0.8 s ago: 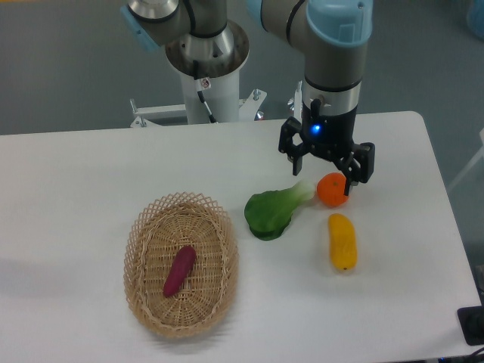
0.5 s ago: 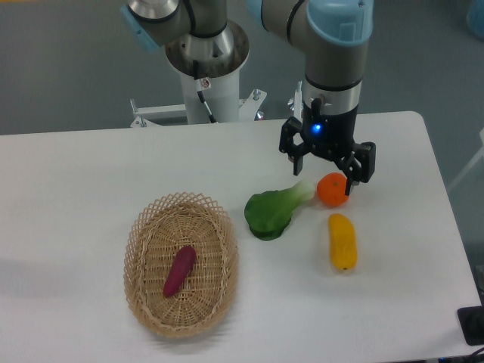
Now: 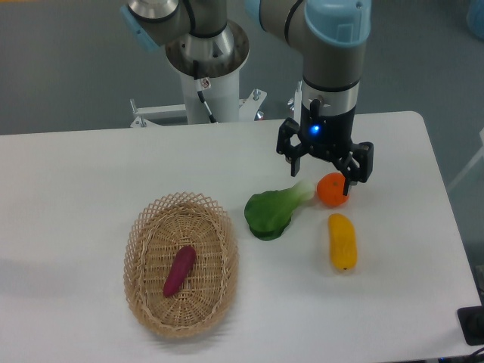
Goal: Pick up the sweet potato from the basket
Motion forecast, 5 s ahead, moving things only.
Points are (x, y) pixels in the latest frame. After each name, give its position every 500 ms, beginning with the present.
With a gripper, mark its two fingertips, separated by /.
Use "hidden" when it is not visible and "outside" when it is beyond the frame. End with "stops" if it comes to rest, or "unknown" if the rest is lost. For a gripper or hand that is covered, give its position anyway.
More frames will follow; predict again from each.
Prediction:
gripper: (345, 191)/(297, 174) (333, 195)/(284, 179) (284, 210)/(236, 195) (237, 253)/(190, 239) (212, 264)/(171, 247) (201, 267)/(163, 250) (198, 270)/(162, 253) (196, 270)/(161, 254) (195, 269)/(169, 257) (191, 268)/(173, 260) (191, 270)/(174, 262)

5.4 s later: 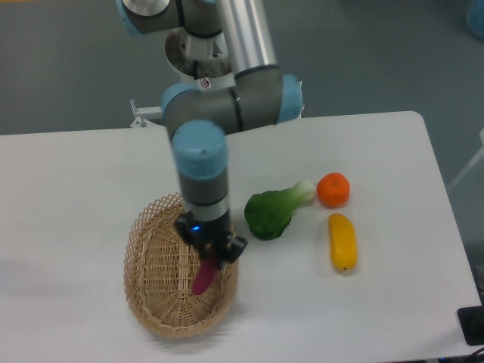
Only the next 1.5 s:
purple sweet potato: (208, 268) (281, 243) (326, 218) (336, 213)
gripper: (217, 266)/(198, 257) (299, 244)/(279, 236) (346, 213)/(325, 204) (352, 211)/(332, 202)

